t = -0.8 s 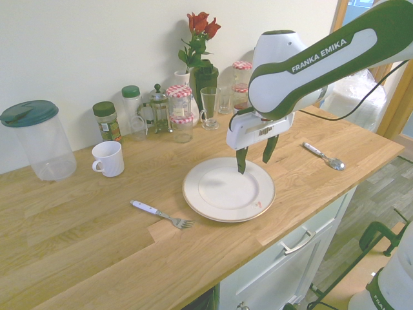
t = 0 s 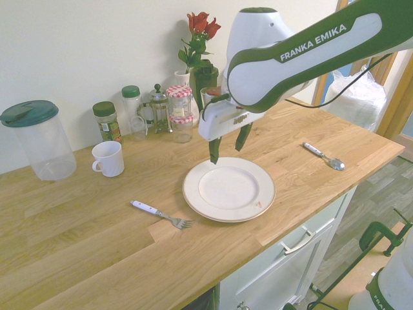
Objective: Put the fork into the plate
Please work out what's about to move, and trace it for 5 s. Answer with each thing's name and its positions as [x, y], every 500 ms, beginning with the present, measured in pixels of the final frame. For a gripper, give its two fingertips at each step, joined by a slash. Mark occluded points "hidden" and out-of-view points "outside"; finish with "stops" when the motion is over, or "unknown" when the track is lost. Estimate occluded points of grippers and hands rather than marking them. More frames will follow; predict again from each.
white-handled fork: [163, 215] [163, 215] [163, 215] [163, 215] [163, 215] [163, 215] [163, 215] [162, 218] [161, 208] [173, 190] [199, 177]
robot gripper: [214, 163]/[238, 150] [191, 181]/[215, 165] [167, 199]/[191, 179] [145, 217]/[169, 192] [143, 220]/[167, 197] [144, 219]/[163, 201] [148, 219]/[160, 208] [151, 217]/[156, 212] [151, 205]/[156, 201] [163, 185]/[168, 181] [190, 171]/[195, 168]

